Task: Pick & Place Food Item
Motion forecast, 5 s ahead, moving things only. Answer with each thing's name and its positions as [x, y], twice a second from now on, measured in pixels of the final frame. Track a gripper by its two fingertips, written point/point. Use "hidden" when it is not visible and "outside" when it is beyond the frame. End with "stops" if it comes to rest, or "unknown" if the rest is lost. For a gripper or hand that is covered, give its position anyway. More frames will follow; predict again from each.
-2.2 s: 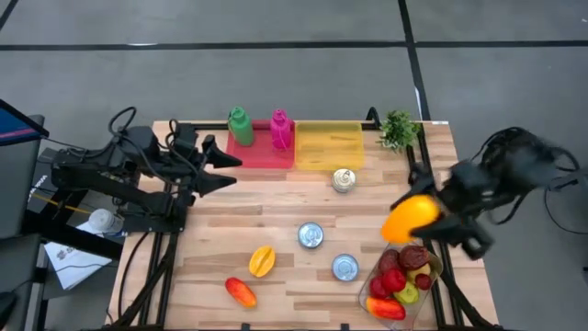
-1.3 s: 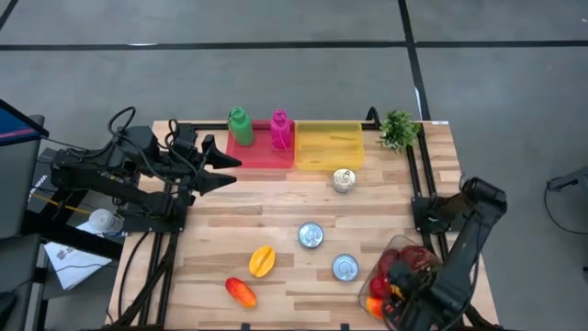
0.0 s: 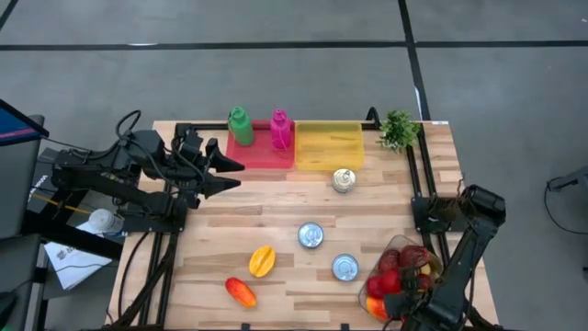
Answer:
robot's left gripper: [245, 169]/[241, 182] [245, 169]/[241, 182] [245, 169]/[241, 182] [245, 168]/[241, 182] [245, 168]/[241, 182] [232, 181]/[226, 195] [204, 196]/[201, 206] [216, 271]/[210, 283] [240, 287]/[228, 304] [246, 281]/[232, 301] [244, 282]/[231, 301]
robot's right gripper: [407, 312]/[404, 292] [404, 310]/[403, 290] [404, 311]/[404, 291] [397, 314]/[399, 295] [393, 319]/[397, 293] [384, 310]/[389, 282] [330, 255]/[336, 228] [334, 264]/[337, 237] [336, 267]/[338, 239] stops

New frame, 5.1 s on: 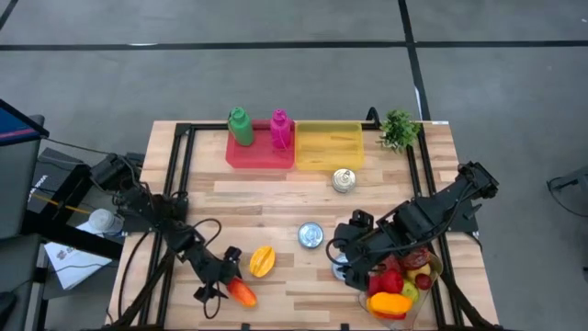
red-orange mango: [241, 292] [241, 292] [241, 292] [244, 274] [248, 243] [251, 212] [259, 199] [270, 198] [289, 204] [312, 214] [333, 224]
robot's left gripper: [240, 280]/[227, 299] [241, 278]/[230, 296] [240, 279]/[229, 295] [238, 282]/[232, 293] [235, 271]/[228, 282] [241, 196]/[242, 210] [260, 191]/[262, 207] [272, 194]/[273, 210] [272, 193]/[273, 209] [271, 190]/[271, 214] [272, 193]/[273, 215]
robot's right gripper: [338, 268]/[342, 241] [337, 268]/[341, 240] [336, 266]/[341, 239] [336, 266]/[341, 239] [333, 262]/[339, 235] [296, 227]/[306, 200] [273, 202]/[282, 173] [269, 205]/[276, 177] [271, 200]/[274, 185] [291, 203]/[293, 186] [392, 248]/[377, 226]

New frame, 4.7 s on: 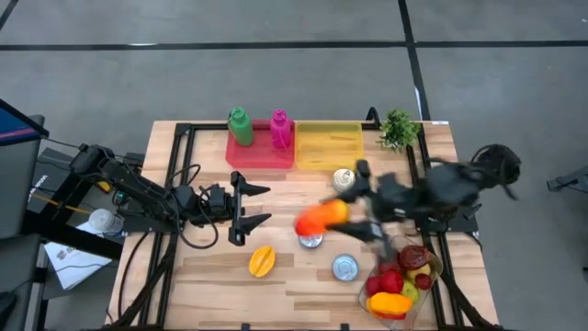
red-orange mango: [322, 218] [341, 227] [360, 237] [382, 250] hidden hidden hidden [413, 291] stops
robot's left gripper: [271, 190]/[271, 214] [272, 193]/[273, 215] [274, 196]/[274, 217] [274, 196]/[274, 217] [274, 197]/[274, 218] [275, 199]/[275, 219] [275, 198]/[275, 219] [275, 198]/[275, 219] [275, 198]/[275, 219] [275, 198]/[275, 219] [265, 202]/[264, 222]
robot's right gripper: [324, 221]/[321, 200] [410, 243]/[395, 216] [394, 242]/[383, 218] [376, 248]/[380, 238] [383, 262]/[392, 251] [391, 273]/[396, 259] [403, 283]/[410, 271] [399, 290]/[407, 280] [404, 289]/[414, 279] [399, 288]/[410, 276] [391, 282]/[400, 268]

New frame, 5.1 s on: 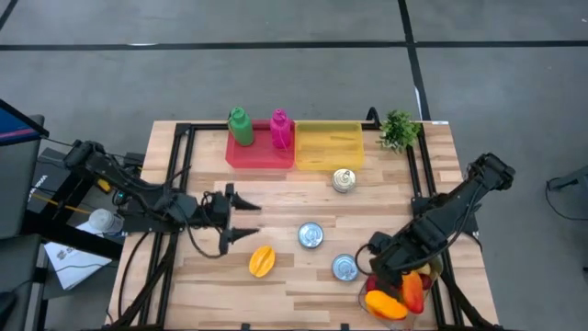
yellow starfruit: [262, 261] [262, 261] [262, 261] [262, 261] [264, 260] [265, 257] [264, 251] [244, 210] [248, 217] [251, 224] [258, 228]
robot's left gripper: [261, 210]/[260, 230] [260, 243]/[259, 262] [268, 253]/[269, 270] [264, 256]/[265, 269] [260, 255]/[262, 266] [261, 255]/[261, 259] [260, 250]/[261, 251] [238, 212]/[238, 212] [185, 196]/[184, 196] [212, 218]/[212, 218] [259, 226]/[259, 226]
robot's right gripper: [388, 281]/[396, 266] [375, 264]/[384, 250] [373, 263]/[383, 249] [369, 258]/[379, 244] [368, 257]/[378, 243] [367, 255]/[376, 241] [363, 257]/[373, 243] [358, 257]/[367, 244] [351, 260]/[360, 246] [319, 248]/[325, 232] [296, 223]/[299, 207]

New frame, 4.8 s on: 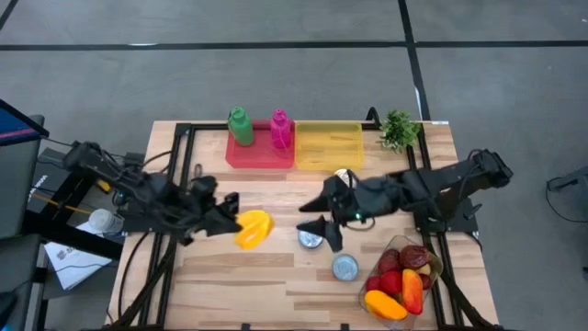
yellow starfruit: [254, 229] [266, 228] [278, 226] [288, 225] [289, 226] [290, 227] [325, 248] [379, 265] [392, 256] [392, 261] [393, 262]
robot's left gripper: [243, 227]/[242, 227] [270, 218]/[269, 218] [279, 220]/[278, 220] [281, 221]/[281, 222] [283, 218]/[282, 218] [286, 216]/[280, 219] [272, 198]/[264, 202] [262, 194]/[256, 199] stops
robot's right gripper: [298, 227]/[300, 211] [297, 226]/[299, 210] [298, 228]/[299, 211] [299, 225]/[300, 216] [300, 223]/[300, 222] [300, 226]/[300, 225] [327, 252]/[327, 251] [395, 258]/[396, 257] [402, 254]/[403, 253] [399, 260]/[400, 259] [402, 267]/[403, 266]

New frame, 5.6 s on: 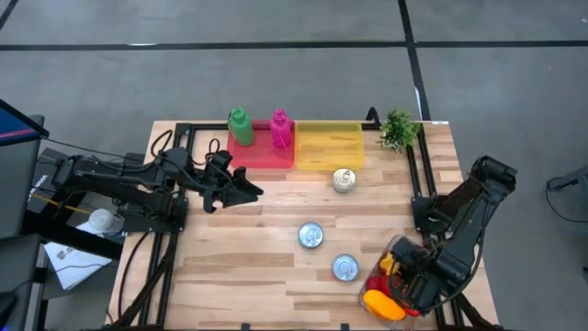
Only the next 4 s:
silver pull-tab can: [311, 235] [311, 235] [311, 235] [311, 235] [311, 235] [311, 235] [309, 235] [306, 238] [294, 234]
robot's left gripper: [263, 193]/[258, 198] [265, 195]/[260, 202] [285, 219]/[280, 235] [306, 224]/[302, 244] [307, 222]/[307, 241] [303, 221]/[305, 237] [296, 222]/[300, 233] [290, 232]/[292, 237] [288, 235]/[288, 235]
robot's right gripper: [402, 271]/[407, 266] [403, 279]/[414, 268] [394, 285]/[405, 274] [386, 279]/[397, 268] [381, 274]/[392, 264] [366, 257]/[378, 248] [330, 233]/[342, 226] [323, 241]/[336, 235] [316, 243]/[328, 238]

